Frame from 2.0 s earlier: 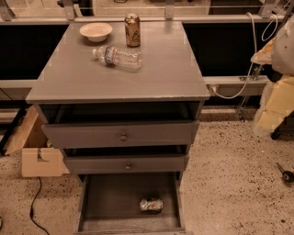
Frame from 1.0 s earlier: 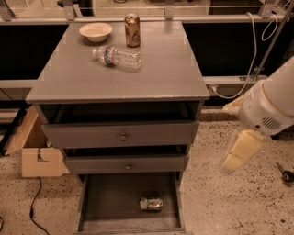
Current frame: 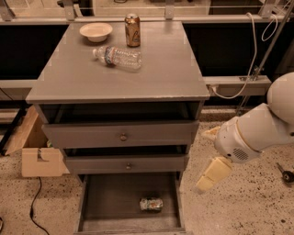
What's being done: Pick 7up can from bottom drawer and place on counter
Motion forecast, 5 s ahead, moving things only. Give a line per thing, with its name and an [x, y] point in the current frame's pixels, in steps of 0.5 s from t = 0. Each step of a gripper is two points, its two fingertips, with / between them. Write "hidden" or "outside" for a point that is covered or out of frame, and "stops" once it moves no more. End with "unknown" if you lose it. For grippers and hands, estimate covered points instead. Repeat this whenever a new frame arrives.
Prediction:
robot gripper: [202, 134]/[197, 191] [184, 148]/[180, 202] [168, 163]/[161, 213] [159, 172]/[151, 217] [158, 173]/[150, 217] [160, 174]/[154, 215] [159, 178]/[155, 215] [157, 180]/[153, 216] [157, 181]/[154, 216] [157, 183]/[156, 217] [157, 185]/[156, 219]

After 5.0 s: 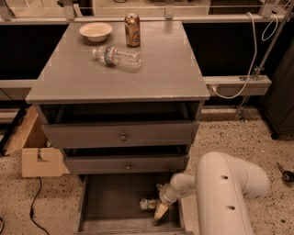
green and silver 7up can: [151, 204] [151, 205] [150, 205] [151, 204] [153, 198] [154, 192] [154, 191] [160, 187] [180, 181] [188, 174] [192, 162]
robot gripper: [157, 185]/[156, 219] [155, 190]/[155, 217] [153, 194]/[154, 215] [153, 195]/[155, 213] [155, 187]/[158, 207] [154, 181]/[160, 202] [154, 180]/[160, 201] [161, 175]/[167, 198] [180, 167]/[187, 193] [188, 159]/[195, 187] [192, 147]/[199, 176]

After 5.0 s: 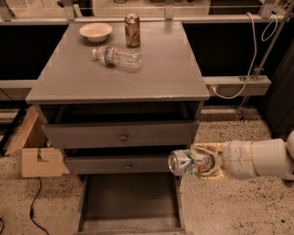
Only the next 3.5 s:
green and silver 7up can: [192, 162] [193, 126] [187, 100] [178, 78] [168, 68] [159, 65] [152, 63] [146, 70]
robot gripper: [192, 147]/[199, 176] [194, 111]/[202, 141] [190, 85]/[196, 114] [182, 65]/[187, 90] [173, 56]/[176, 80] [164, 53]/[167, 76] [157, 51]/[159, 74] [150, 54]/[155, 80]

